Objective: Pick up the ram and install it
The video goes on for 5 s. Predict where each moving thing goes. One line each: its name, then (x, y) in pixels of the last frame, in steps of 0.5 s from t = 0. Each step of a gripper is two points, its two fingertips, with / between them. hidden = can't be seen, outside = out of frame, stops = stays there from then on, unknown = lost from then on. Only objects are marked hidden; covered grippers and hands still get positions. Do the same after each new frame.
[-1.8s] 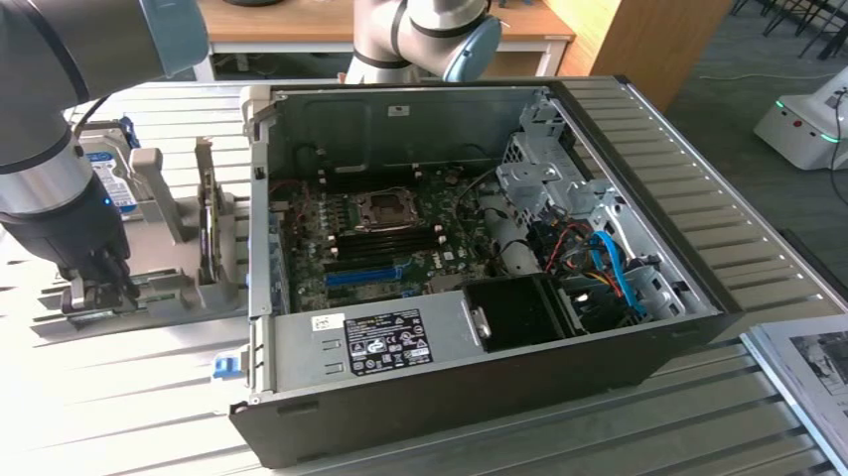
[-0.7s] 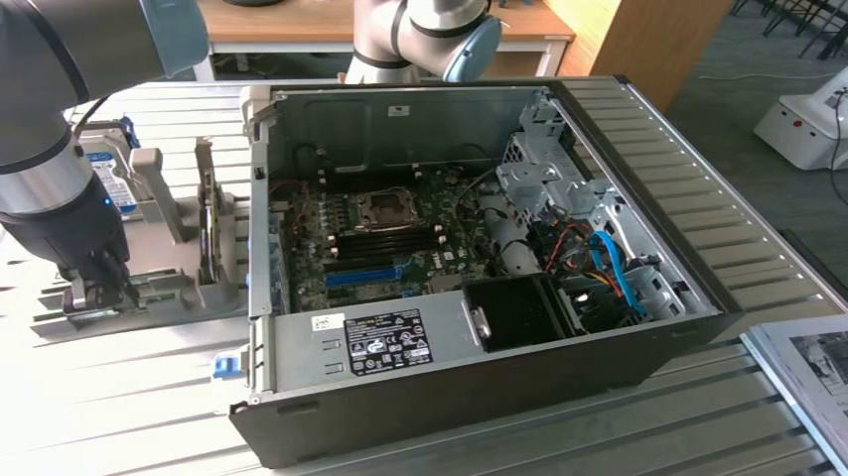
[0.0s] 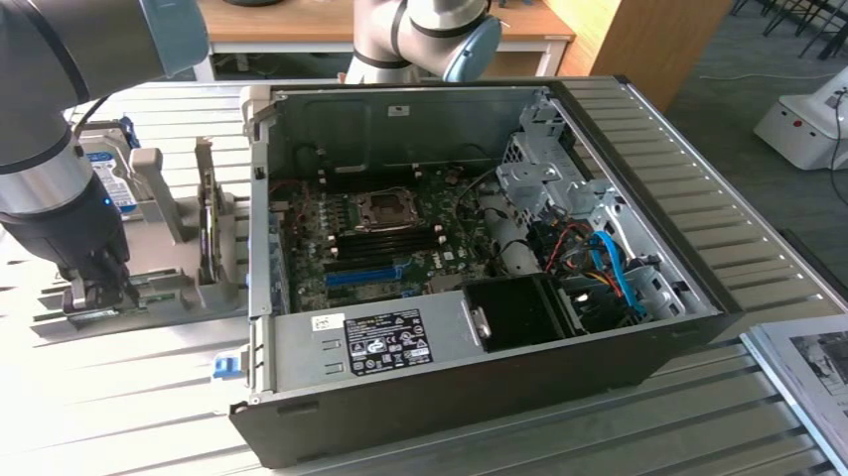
green RAM stick: (106, 311) (106, 310) (106, 309) (105, 306) (103, 304) (102, 302) (101, 300) (99, 298) (97, 296) (96, 293) (94, 290)
black robot gripper: (127, 308)/(129, 303) (127, 307)/(129, 302) (127, 306)/(128, 300) (125, 303)/(126, 298) (123, 301)/(124, 296) (121, 298)/(123, 293) (120, 296)/(121, 291) (118, 294)/(119, 289) (116, 292)/(117, 286) (114, 289)/(116, 284) (112, 286)/(114, 281)

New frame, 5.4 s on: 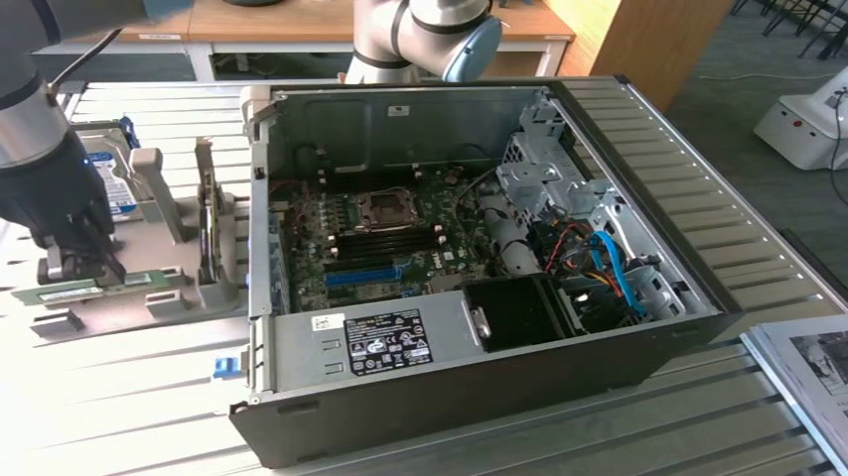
green RAM stick: (91, 287) (88, 283) (85, 280) (82, 277) (78, 274) (73, 267) (63, 255) (58, 249) (55, 245) (51, 240) (48, 237)
black robot gripper: (110, 283)/(111, 278) (108, 279)/(109, 274) (105, 276)/(106, 271) (103, 273)/(104, 268) (101, 270)/(103, 264) (96, 263)/(97, 258) (88, 251)/(89, 246) (82, 245)/(83, 239) (79, 241)/(81, 236) (77, 236)/(79, 231) (74, 233)/(76, 227)

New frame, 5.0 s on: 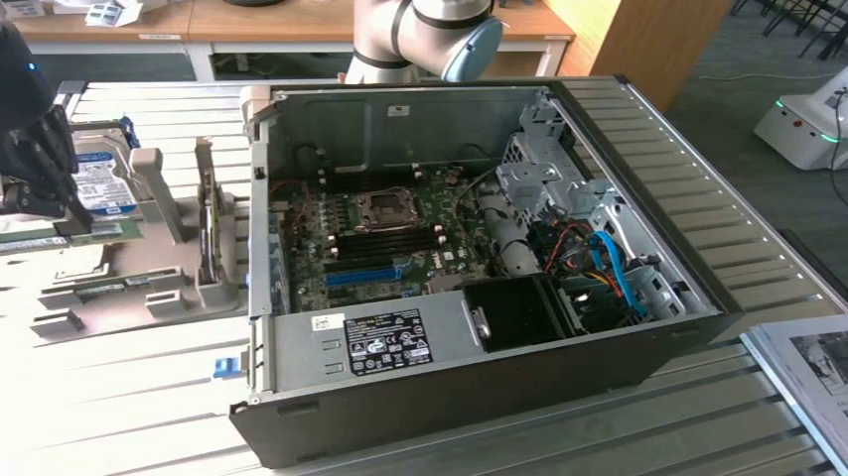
green RAM stick: (48, 237) (45, 232) (41, 228) (38, 224) (34, 219) (31, 214) (27, 209) (24, 205) (21, 202) stops
black robot gripper: (74, 233)/(76, 227) (71, 228)/(72, 223) (68, 223)/(69, 218) (64, 219)/(66, 213) (62, 215)/(63, 210) (57, 210)/(59, 205) (54, 205)/(55, 200) (50, 201)/(52, 196) (48, 197)/(49, 192) stops

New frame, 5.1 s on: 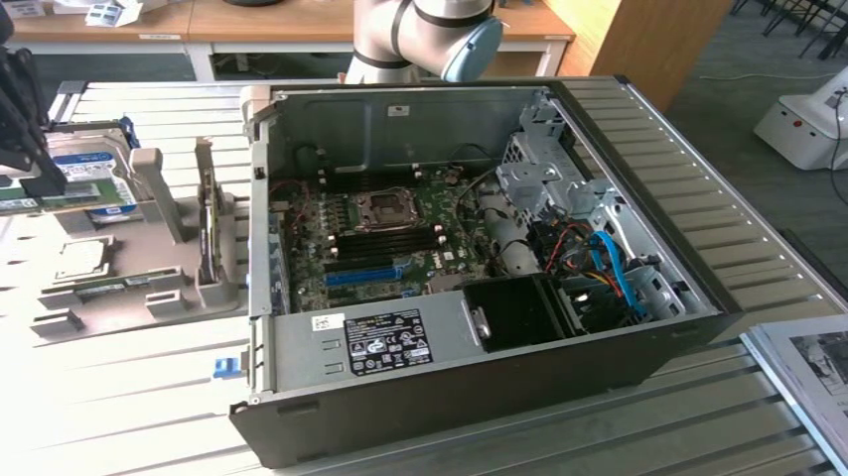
green RAM stick: (19, 200) (16, 197) (14, 195) (14, 194) (14, 193) (13, 192) (16, 192) (22, 191) (27, 191) (32, 190) (39, 190)
black robot gripper: (46, 194)/(48, 189) (44, 191)/(45, 186) (42, 189)/(44, 183) (42, 187)/(43, 182) (42, 186)/(43, 180) (41, 184)/(43, 179) (44, 184)/(46, 178) (49, 183)/(51, 178) (55, 183)/(56, 178) (60, 183)/(61, 177) (67, 182)/(68, 177)

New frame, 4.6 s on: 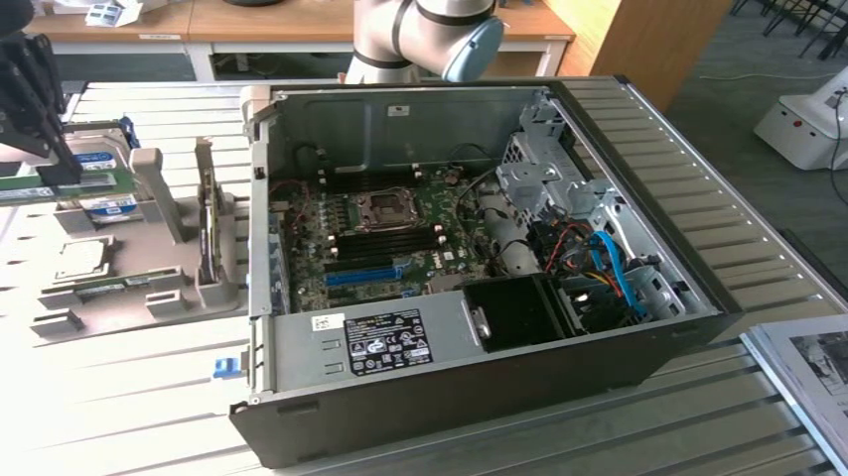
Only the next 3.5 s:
green RAM stick: (33, 190) (41, 189) (48, 188) (56, 188) (64, 187) (72, 186) (81, 186) (86, 185)
black robot gripper: (61, 182)/(62, 177) (68, 182)/(69, 177) (75, 182)/(76, 176) (82, 181)/(83, 176) (89, 181)/(90, 175) (97, 180)/(98, 175) (105, 179)/(106, 174) (110, 178)/(111, 173)

